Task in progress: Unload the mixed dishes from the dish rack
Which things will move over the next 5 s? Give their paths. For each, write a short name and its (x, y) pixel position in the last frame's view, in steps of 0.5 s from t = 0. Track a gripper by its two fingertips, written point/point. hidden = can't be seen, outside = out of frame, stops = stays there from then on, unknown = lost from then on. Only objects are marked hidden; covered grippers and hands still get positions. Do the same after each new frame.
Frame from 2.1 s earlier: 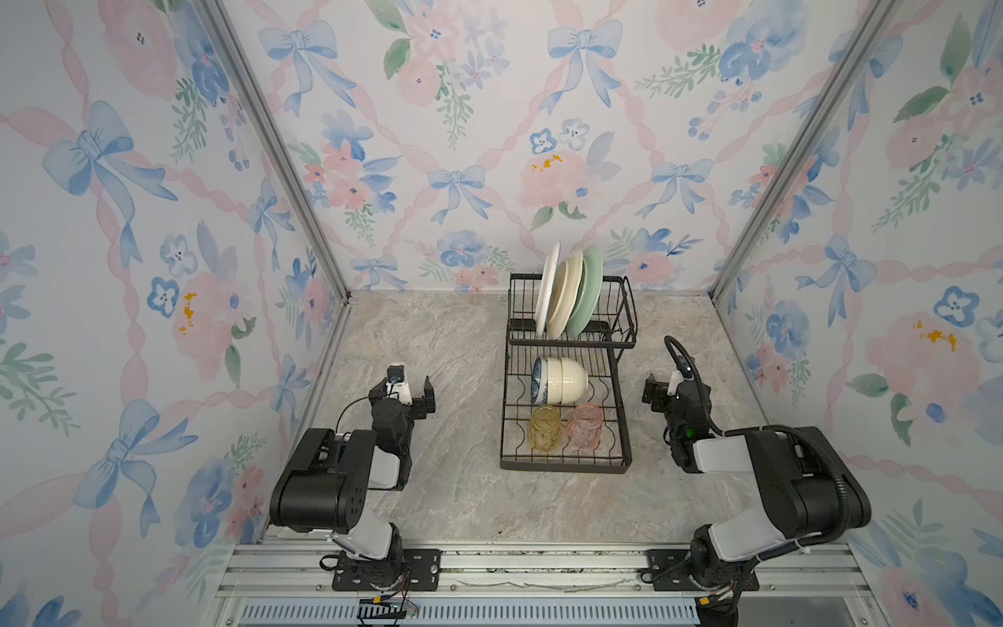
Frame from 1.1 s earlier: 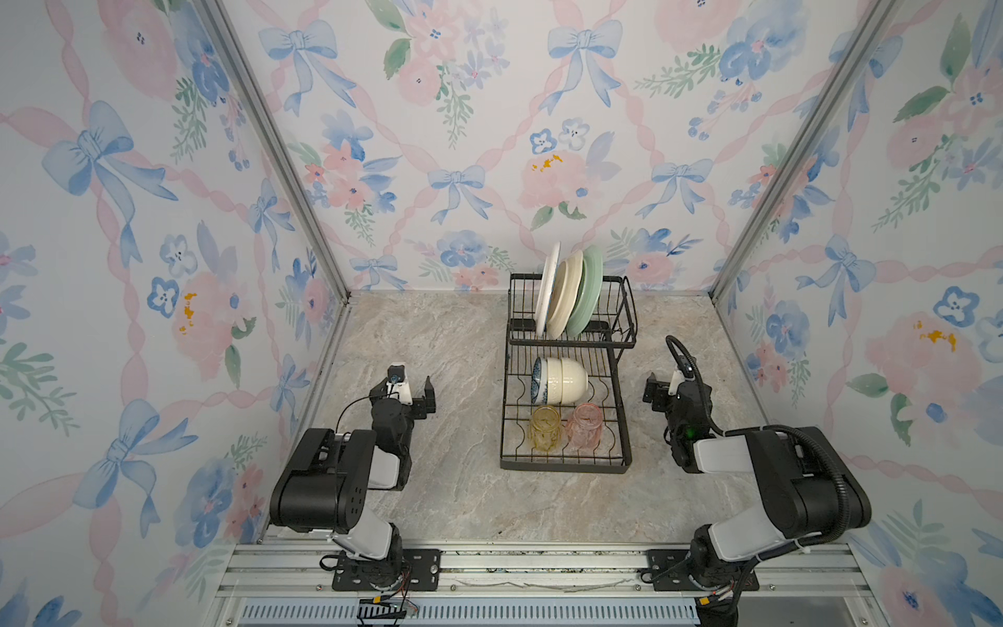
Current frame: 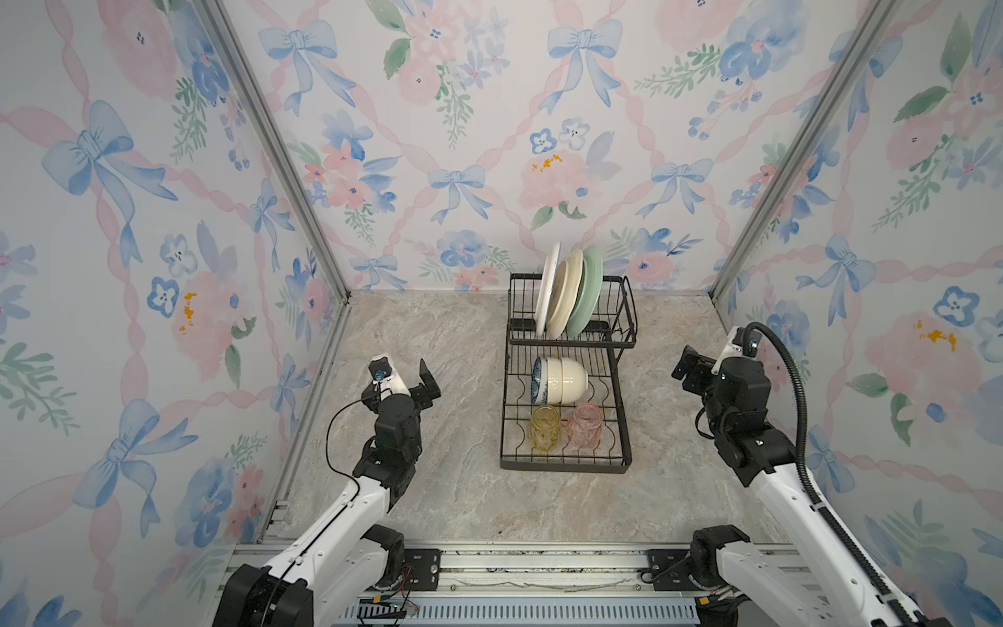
pink translucent cup: (585, 426) (585, 426) (585, 426) (585, 426) (585, 426) (587, 425) (590, 419) (591, 409) (588, 393) (583, 382) (580, 377)
robot's left gripper: (381, 375)/(422, 361) (415, 387)/(454, 378) (424, 384)/(462, 376) (427, 383)/(464, 376) (427, 384)/(465, 377) (428, 385)/(465, 377) (435, 387)/(472, 382) (455, 391)/(490, 391) (482, 387)/(515, 389) (515, 388)/(535, 388) (541, 382)/(556, 382)
robot's right gripper: (687, 347)/(732, 362) (609, 405)/(648, 409) (575, 419)/(615, 417) (568, 419)/(603, 417) (567, 419)/(600, 417) (570, 419)/(601, 418) (581, 416)/(609, 418) (587, 404)/(614, 409) (588, 386)/(611, 396) (583, 371)/(602, 383) (584, 358)/(597, 373)

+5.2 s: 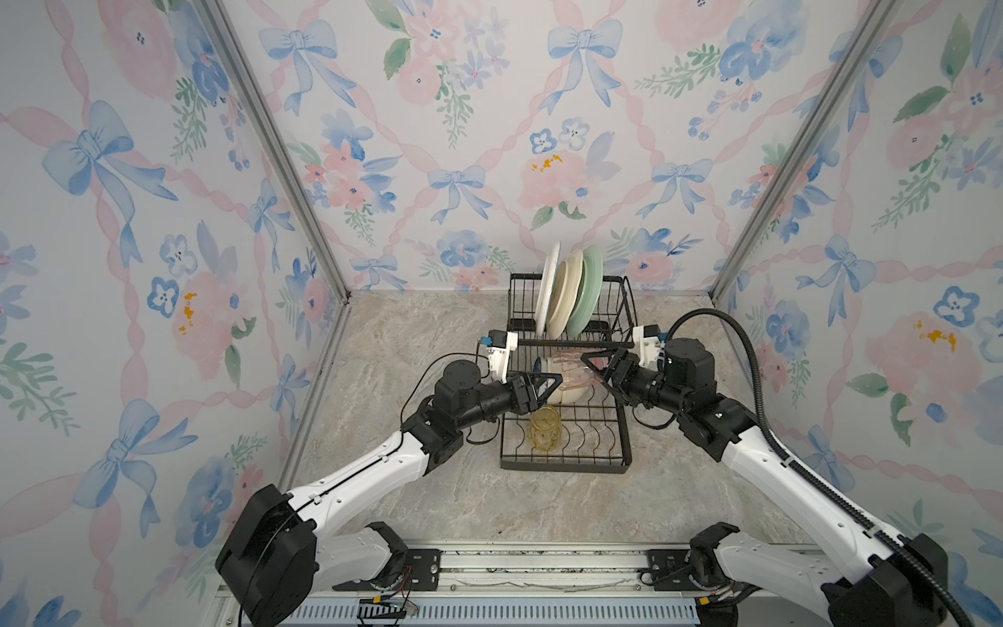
pink translucent cup: (578, 375) (577, 373) (576, 372) (572, 368) (552, 373) hidden hidden hidden hidden (403, 365) (403, 365)
robot's left gripper: (546, 378)/(561, 379) (552, 375)/(566, 377) (571, 379)/(580, 381) (578, 376)/(580, 377) (566, 381)/(568, 381) (511, 390)/(513, 391) (459, 378)/(461, 378) (426, 361)/(428, 360) (421, 367)/(422, 367) (419, 366)/(423, 365) (398, 357)/(436, 351)
robot's right gripper: (584, 357)/(596, 372) (584, 356)/(593, 372) (585, 357)/(593, 373) (584, 353)/(590, 370) (585, 361)/(593, 379) (598, 379)/(621, 392) (619, 396)/(655, 403) (620, 407)/(656, 410) (610, 417)/(646, 417) (600, 423)/(636, 422) (603, 427)/(639, 427)

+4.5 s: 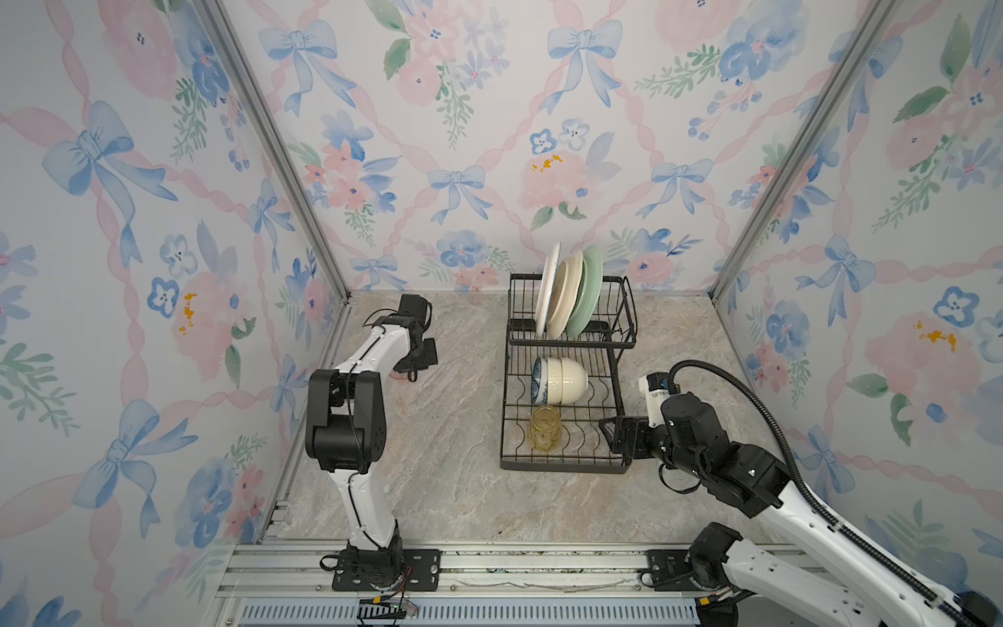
yellow translucent cup: (544, 428) (544, 428) (544, 428) (544, 428) (544, 428) (544, 428) (544, 428) (545, 426) (549, 419) (554, 409) (557, 398)
robot's left gripper: (419, 366)/(423, 365) (398, 357)/(436, 351) (418, 368)/(459, 362) (433, 398)/(472, 389) (432, 396)/(470, 387) (438, 400)/(475, 391) (440, 401)/(477, 392) (441, 401)/(478, 392) (442, 401)/(479, 393) (451, 403)/(486, 398) (480, 400)/(502, 397)
robot's right gripper: (600, 423)/(636, 422) (603, 427)/(639, 427) (578, 434)/(613, 432) (541, 436)/(578, 430) (530, 431)/(568, 427) (523, 423)/(560, 420) (530, 421)/(561, 419) (531, 422)/(561, 421) (535, 414)/(564, 415) (545, 403)/(572, 408) (555, 391)/(578, 399)

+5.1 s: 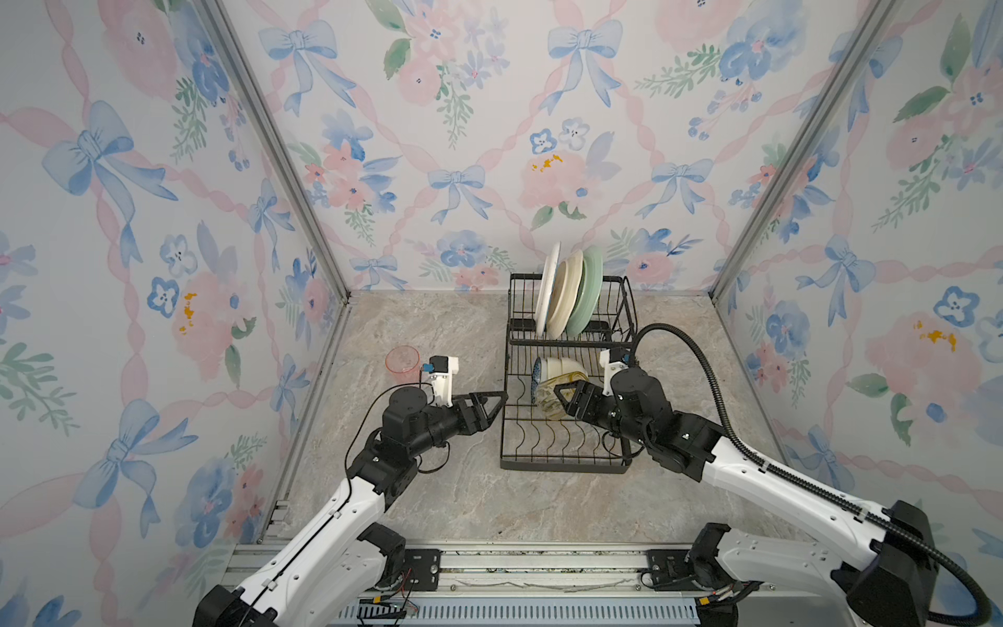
yellow translucent cup: (558, 395) (559, 387) (558, 384) (555, 382) (555, 382) (551, 377) (545, 379) (540, 381) (530, 383) (485, 373) hidden
robot's left gripper: (487, 398)/(506, 396) (515, 394)/(530, 395) (535, 387)/(547, 391) (545, 385)/(553, 388) (547, 383)/(551, 385) (551, 384)/(552, 384) (547, 389)/(548, 389) (545, 390)/(546, 391) (538, 392)/(539, 392) (496, 384)/(497, 384) (476, 372)/(477, 372)
robot's right gripper: (557, 388)/(579, 397) (557, 380)/(574, 391) (558, 376)/(572, 390) (556, 374)/(567, 388) (556, 371)/(565, 387) (557, 367)/(565, 383) (560, 372)/(572, 391) (565, 376)/(581, 397) (567, 380)/(587, 395) (579, 384)/(608, 392) (598, 388)/(633, 390)

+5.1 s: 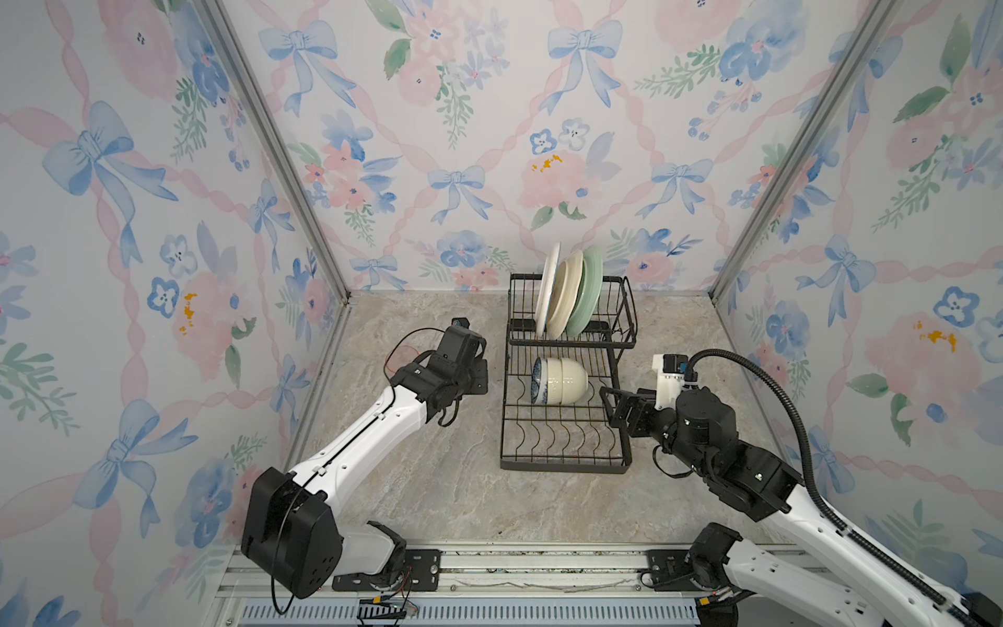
robot's left gripper: (474, 373)/(475, 373) (460, 371)/(462, 371) (458, 378)/(460, 378) (439, 367)/(474, 367) (436, 353)/(475, 352) (446, 381)/(489, 381) (455, 390)/(494, 391) (461, 393)/(498, 394) (458, 381)/(495, 381) stops
robot's right gripper: (601, 390)/(637, 391) (597, 396)/(634, 396) (593, 400)/(630, 399) (589, 404)/(626, 402) (588, 407)/(625, 405) (588, 423)/(622, 420) (577, 421)/(611, 415) (567, 417)/(601, 412) (560, 412)/(595, 408) (561, 393)/(592, 392) (563, 391)/(593, 391)

